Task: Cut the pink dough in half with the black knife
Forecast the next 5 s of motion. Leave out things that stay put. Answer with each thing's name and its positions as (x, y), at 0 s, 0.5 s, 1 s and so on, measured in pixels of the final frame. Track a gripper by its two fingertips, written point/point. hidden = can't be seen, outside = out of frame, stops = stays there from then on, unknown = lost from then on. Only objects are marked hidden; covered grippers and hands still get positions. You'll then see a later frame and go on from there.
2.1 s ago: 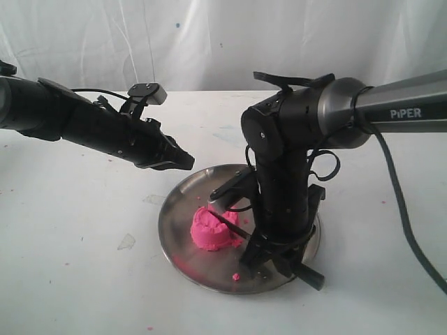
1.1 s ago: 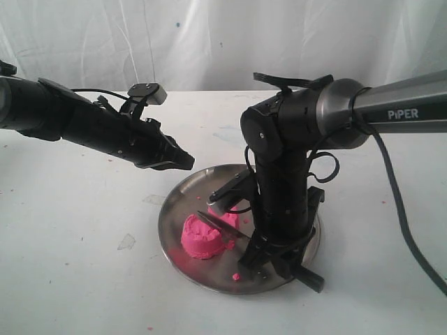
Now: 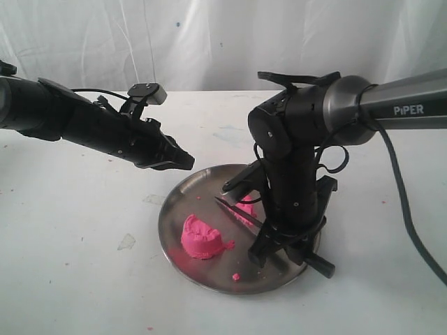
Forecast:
black knife: (275, 235) (261, 234) (247, 225) (266, 191) (266, 212) (275, 212) (280, 215) (277, 224) stops
robot's left gripper: (192, 164)/(193, 164) (192, 164)/(193, 164) (192, 164)/(193, 164) (192, 164)/(193, 164) (192, 164)/(193, 164) (192, 165)/(194, 165) (192, 165)/(194, 165) (192, 165)/(194, 165) (194, 166)/(196, 166) (194, 140)/(195, 140) (180, 128)/(182, 128)
robot's right gripper: (296, 264)/(304, 255) (281, 264)/(289, 256) (261, 257)/(270, 251) (270, 221)/(279, 220) (258, 242)/(267, 245) (269, 242)/(279, 246) (270, 244)/(280, 248) (268, 249)/(279, 254) (271, 234)/(295, 240) (300, 192)/(328, 194) (366, 160)/(366, 160)

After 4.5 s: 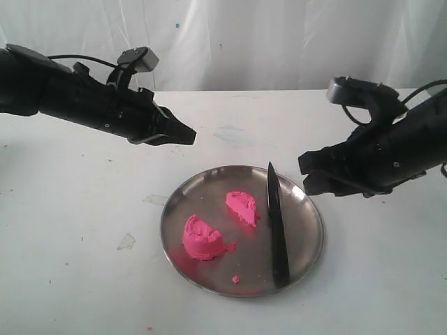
robot's left gripper: (194, 140)/(195, 140) (180, 128)/(182, 128) (185, 133)/(187, 133) (186, 133)/(187, 133) (186, 133)/(187, 133) (186, 133)/(187, 133) (186, 133)/(187, 133) (184, 131)/(186, 131) (170, 75)/(172, 76) (101, 141)/(104, 143) (8, 224)/(10, 225)
robot's right gripper: (300, 192)/(328, 194) (366, 160)/(366, 160) (412, 174)/(413, 174) outside outside outside outside stops

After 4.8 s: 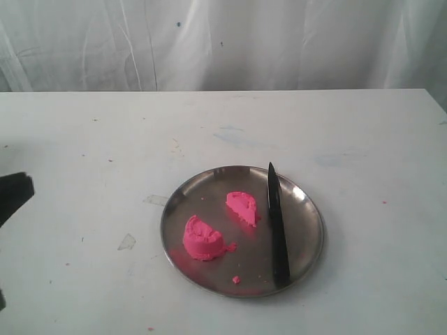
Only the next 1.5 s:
robot's left gripper: (33, 181)/(36, 183) outside outside outside

